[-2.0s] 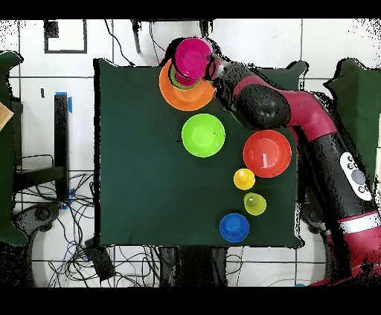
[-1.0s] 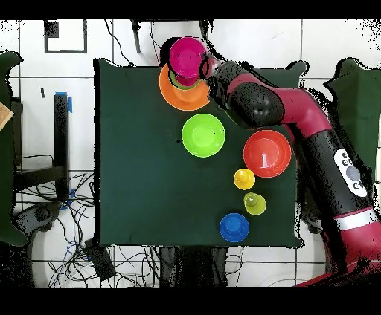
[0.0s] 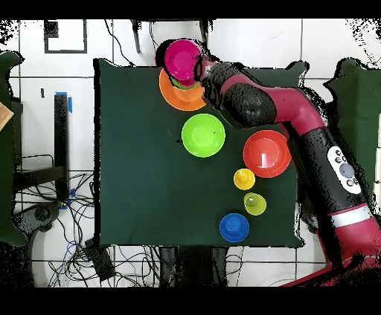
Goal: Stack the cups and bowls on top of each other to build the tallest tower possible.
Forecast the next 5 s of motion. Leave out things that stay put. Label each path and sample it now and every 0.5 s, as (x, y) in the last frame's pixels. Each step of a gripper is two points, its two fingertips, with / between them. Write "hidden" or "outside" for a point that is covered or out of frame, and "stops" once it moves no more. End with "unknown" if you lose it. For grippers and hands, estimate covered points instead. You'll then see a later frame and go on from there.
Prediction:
small magenta bowl: (183, 59) (185, 61) (185, 62) (186, 62) (189, 64) (193, 66) (205, 89) (228, 115) (237, 119) stops
small green bowl: (185, 74) (185, 74) (185, 74) (185, 74) (185, 74) (185, 74) (192, 83) (198, 92) (197, 93) (197, 93) hidden
magenta cup: (187, 75) (187, 75) (187, 75) (187, 75) (187, 75) (187, 75) hidden (203, 96) (202, 97) (201, 97) hidden
gripper: (200, 55)/(200, 55) (201, 56)/(201, 56) (202, 57)/(202, 57) (202, 58)/(202, 58) (205, 59)/(205, 59) (210, 59)/(210, 59) (204, 59)/(216, 60) (204, 59)/(216, 60) (204, 59)/(216, 60) (198, 62)/(209, 63) (183, 69)/(190, 69)

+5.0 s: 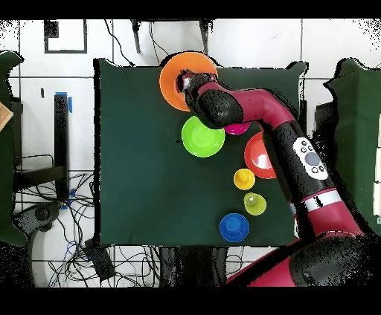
gripper: (183, 69)/(190, 69) (182, 73)/(182, 73) (190, 73)/(190, 73) (207, 87)/(207, 87) (221, 120)/(221, 120) (216, 142)/(216, 142) (208, 150)/(208, 150) (214, 147)/(214, 147) (223, 135)/(230, 136) (235, 124)/(247, 126) (233, 121)/(244, 123)

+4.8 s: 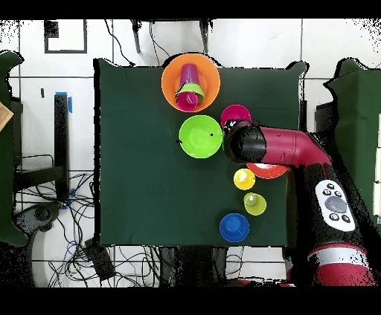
large orange bowl: (190, 83) (190, 83) (190, 83) (195, 76) (196, 70) stops
purple cup: (189, 77) (189, 77) (189, 77) (197, 70) (197, 65) stops
small green bowl: (190, 95) (190, 95) (190, 95) (189, 89) (192, 83) stops
magenta cup: (188, 101) (188, 101) (188, 101) (185, 94) (189, 88) (191, 86) stops
gripper: (237, 124)/(249, 126) (223, 116)/(234, 119) (202, 112)/(213, 115) (185, 107)/(196, 108) (193, 101)/(203, 103) (205, 101)/(215, 104) (208, 100)/(219, 103) (211, 94)/(222, 97) (210, 96)/(222, 99) (204, 110)/(216, 113) (210, 132)/(221, 135)

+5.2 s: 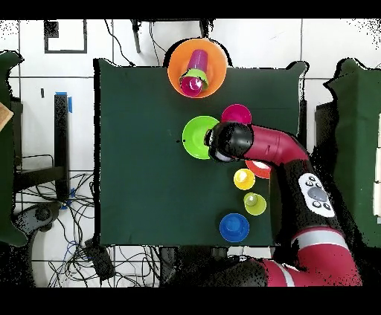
large green bowl: (204, 137) (204, 137) (204, 137) (205, 138) (202, 145) (202, 147) (200, 144) (191, 124) (178, 95) (174, 76) (183, 69)
gripper: (215, 141)/(226, 144) (216, 150)/(227, 153) (212, 151)/(223, 154) (210, 155)/(221, 158) (218, 156)/(219, 157) (219, 157)/(220, 157) (221, 149)/(221, 149) (214, 128)/(214, 128) (199, 90)/(199, 90) (188, 65)/(188, 65) (206, 67)/(206, 67)

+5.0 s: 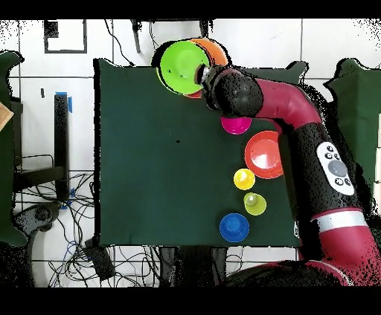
small magenta bowl: (236, 119) (236, 119) hidden (248, 122) (248, 122) (248, 122) hidden (248, 122) stops
large green bowl: (184, 68) (206, 88) (213, 121) stops
gripper: (203, 65)/(203, 65) (229, 82)/(230, 82) (223, 78)/(236, 80) (216, 74)/(229, 76) (212, 77)/(225, 78) (203, 118)/(215, 119) (212, 127)/(224, 127) (221, 131)/(222, 131) (219, 132)/(219, 132) (216, 133)/(219, 132) (211, 134)/(222, 134)

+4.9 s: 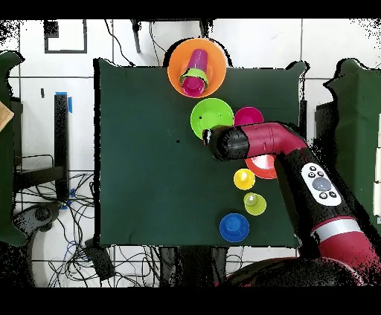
large green bowl: (212, 120) (213, 120) (214, 121) (214, 124) (214, 124) (214, 124) (215, 125) (217, 132) (217, 138) (214, 142) (214, 135)
gripper: (211, 134)/(222, 133) (211, 134)/(222, 134) (215, 131)/(226, 133) (219, 131)/(230, 134) (222, 130)/(233, 133) (221, 133)/(232, 137) (221, 143)/(232, 147) (224, 148)/(234, 152) (230, 149)/(232, 150) (232, 147)/(232, 147) (232, 144)/(232, 144)

